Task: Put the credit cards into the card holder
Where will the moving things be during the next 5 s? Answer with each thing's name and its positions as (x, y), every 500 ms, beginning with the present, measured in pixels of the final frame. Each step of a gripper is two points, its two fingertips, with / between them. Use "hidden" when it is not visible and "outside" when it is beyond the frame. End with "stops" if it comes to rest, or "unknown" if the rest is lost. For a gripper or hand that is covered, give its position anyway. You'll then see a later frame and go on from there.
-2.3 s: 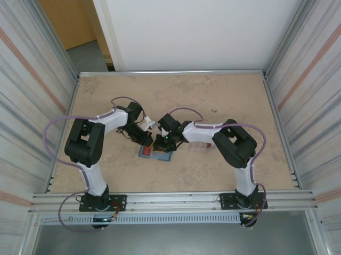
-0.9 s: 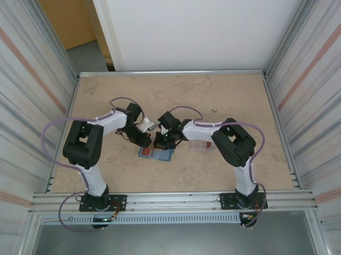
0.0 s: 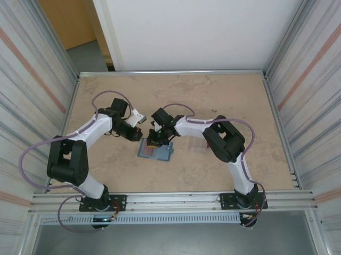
robot's left gripper: (142, 138)/(142, 138) (144, 123)/(145, 123) (168, 118)/(168, 118) (187, 128)/(187, 128) (197, 137)/(197, 137) (196, 141)/(196, 141) stops
robot's right gripper: (148, 146)/(149, 146) (158, 134)/(163, 134) (186, 133)/(195, 134) (208, 136)/(221, 140) (209, 134)/(222, 138) (208, 136)/(221, 140) (208, 138)/(221, 142) (209, 139)/(221, 143) (210, 140)/(222, 143) (212, 140)/(223, 143) (214, 139)/(221, 141)

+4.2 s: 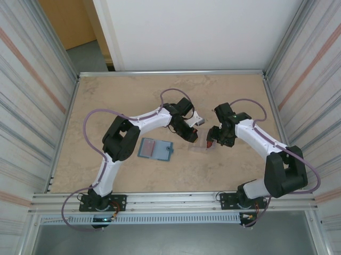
red credit card: (210, 141) (211, 141) (211, 140) (212, 140) (211, 140) (211, 140) (209, 136) (202, 124) (187, 110) (170, 108) (167, 110)
robot's left gripper: (196, 142)/(196, 142) (196, 142)/(196, 142) (196, 142)/(196, 142) (196, 142)/(196, 142) (196, 142)/(196, 142) (196, 142)/(196, 142) (196, 142)/(196, 142) (187, 124)/(189, 126) (159, 110)/(164, 113) (157, 105)/(158, 107) (161, 110)/(161, 111)
robot's right gripper: (211, 140)/(223, 143) (212, 140)/(222, 142) (214, 139)/(219, 141) (215, 139)/(219, 141) (214, 140)/(216, 140) (213, 138)/(213, 138) (212, 137)/(212, 137) (205, 125)/(205, 125) (191, 113)/(191, 113) (175, 112)/(175, 112) (170, 113)/(170, 113)

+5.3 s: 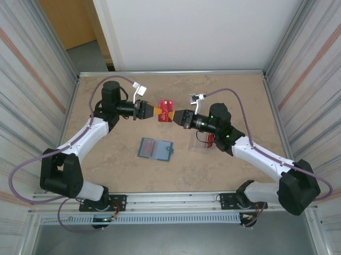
red credit card: (166, 110) (166, 114) (166, 115) (168, 123) (169, 131) (163, 142) (159, 150) stops
robot's left gripper: (161, 112)/(161, 112) (161, 115)/(161, 115) (162, 116)/(162, 116) (156, 114)/(156, 115) (143, 129)/(143, 129) (143, 142)/(143, 142) (143, 147)/(143, 147) stops
robot's right gripper: (170, 113)/(171, 113) (172, 114)/(174, 113) (171, 117)/(172, 117) (171, 119)/(171, 119) (173, 133)/(173, 133) (166, 148)/(166, 148) (161, 149)/(161, 149) (161, 151)/(161, 151) stops

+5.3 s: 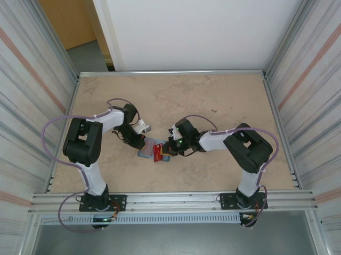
red credit card: (158, 152) (157, 152) (157, 151) (157, 149) (157, 148) (156, 148) (156, 148) (155, 149) (154, 148) (151, 148) (151, 148)
robot's right gripper: (161, 153)/(161, 153) (161, 152)/(161, 152) (160, 150)/(160, 150) (159, 148)/(159, 149) (159, 149)/(159, 149) (159, 149)/(159, 149) (158, 149)/(159, 150) (158, 151)/(160, 151) (157, 150)/(158, 150) (154, 149)/(156, 150) (154, 150)/(156, 151)

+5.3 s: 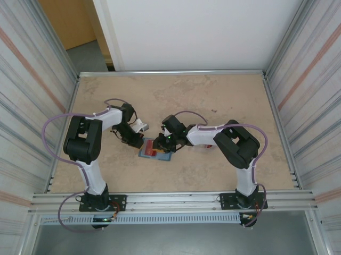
robot's left gripper: (142, 148)/(142, 148) (142, 148)/(142, 148) (142, 148)/(142, 148) (141, 147)/(142, 148) (140, 146)/(142, 147) (147, 138)/(151, 140) (157, 139)/(163, 144) (158, 144)/(164, 151) (158, 147)/(162, 151) (158, 148)/(160, 149) (158, 147)/(159, 148)
robot's right gripper: (153, 148)/(156, 150) (150, 148)/(153, 149) (150, 148)/(154, 149) (152, 148)/(157, 149) (151, 147)/(155, 149) (162, 147)/(167, 148) (173, 149)/(178, 150) (175, 150)/(179, 151) (175, 149)/(179, 151) (175, 149)/(179, 150) (171, 145)/(174, 146)

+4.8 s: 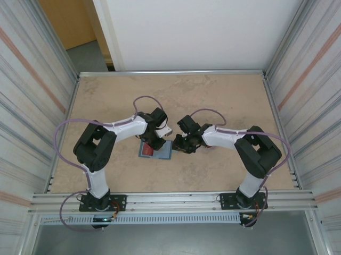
robot's left gripper: (158, 148)/(159, 148) (158, 147)/(159, 148) (159, 148)/(159, 148) (159, 148)/(159, 148) (153, 140)/(157, 143) (132, 125)/(138, 126) (128, 126)/(134, 127) (129, 132)/(134, 133) (140, 140)/(141, 140) (143, 147)/(144, 147) (143, 144)/(145, 145)
robot's right gripper: (174, 148)/(178, 149) (166, 143)/(169, 145) (163, 146)/(166, 147) (163, 147)/(164, 147) (161, 149)/(161, 149) (150, 145)/(150, 146) (143, 148)/(145, 148) (141, 152)/(143, 152) (147, 146)/(148, 147) (153, 149)/(154, 149) (156, 150)/(157, 150)

